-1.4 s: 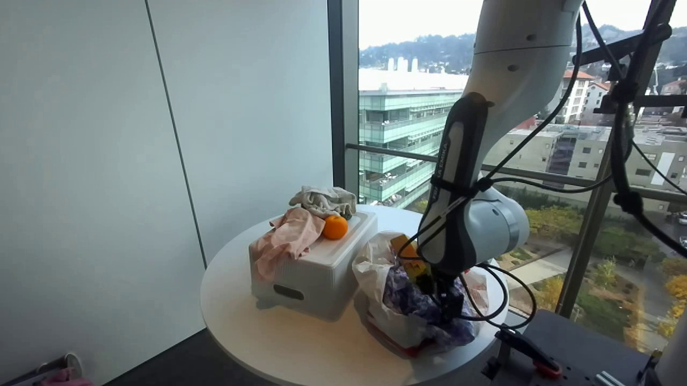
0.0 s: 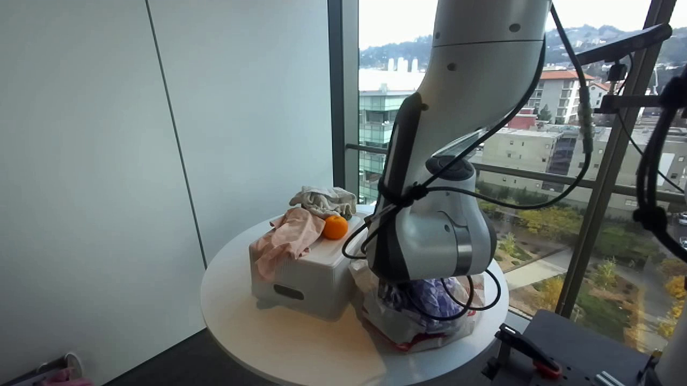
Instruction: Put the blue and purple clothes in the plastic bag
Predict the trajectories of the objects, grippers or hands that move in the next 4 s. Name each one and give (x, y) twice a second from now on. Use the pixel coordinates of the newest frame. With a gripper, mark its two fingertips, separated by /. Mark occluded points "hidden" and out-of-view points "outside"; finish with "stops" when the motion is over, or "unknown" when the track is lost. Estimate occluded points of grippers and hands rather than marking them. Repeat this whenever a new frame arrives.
gripper: (405, 269)/(403, 265) (393, 246)/(392, 242) (409, 271)/(408, 268) (408, 301)/(406, 298) (409, 312)/(407, 309) (421, 321)/(411, 305) (440, 313)/(419, 285) (434, 290)/(413, 263) (445, 276)/(423, 251)

